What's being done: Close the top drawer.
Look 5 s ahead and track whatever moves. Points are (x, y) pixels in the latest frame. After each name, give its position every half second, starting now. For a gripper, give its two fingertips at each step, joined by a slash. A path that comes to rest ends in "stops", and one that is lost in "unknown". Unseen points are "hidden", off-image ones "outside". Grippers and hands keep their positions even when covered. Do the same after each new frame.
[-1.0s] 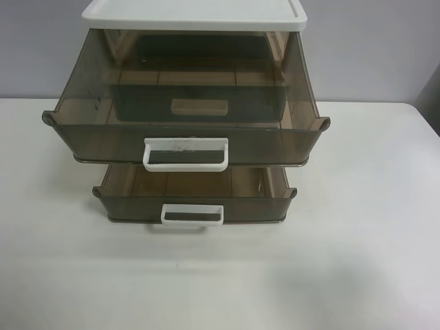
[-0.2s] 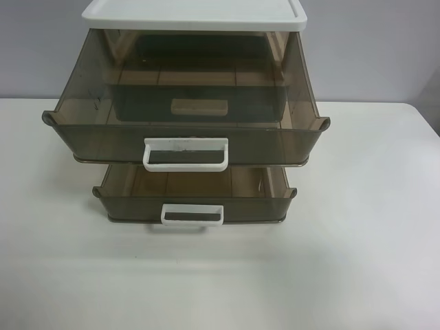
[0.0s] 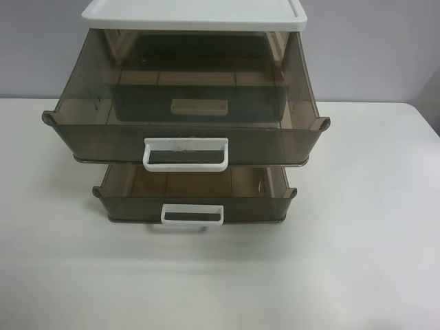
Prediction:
translucent brown drawer with white handle: (188, 101) (188, 101) (188, 101) (188, 96) (188, 84) (193, 66) (196, 56) stops
black robot gripper: outside (285, 144)/(298, 158) (143, 274)/(163, 278) (125, 302)/(141, 304) (135, 241)/(150, 245) (148, 170)/(160, 176) (164, 132)/(174, 138) (161, 109)/(169, 116) (261, 53)/(271, 67) (388, 161)/(399, 178) outside

